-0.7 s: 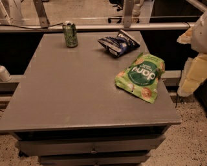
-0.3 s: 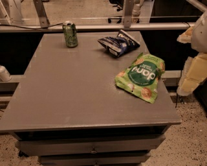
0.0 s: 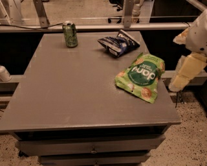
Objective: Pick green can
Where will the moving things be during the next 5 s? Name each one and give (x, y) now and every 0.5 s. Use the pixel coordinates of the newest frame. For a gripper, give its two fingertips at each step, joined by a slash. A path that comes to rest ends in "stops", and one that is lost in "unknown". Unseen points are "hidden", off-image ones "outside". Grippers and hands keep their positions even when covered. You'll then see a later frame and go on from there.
robot gripper: (172, 89)/(174, 40) (144, 75)/(153, 37) (115, 62)/(127, 31) (111, 60)/(124, 30) (103, 53)/(117, 26) (93, 45)/(108, 22) (81, 38)/(98, 19) (74, 37)/(89, 20) (67, 36)/(79, 21) (62, 34)/(72, 22) (63, 32)/(71, 22)

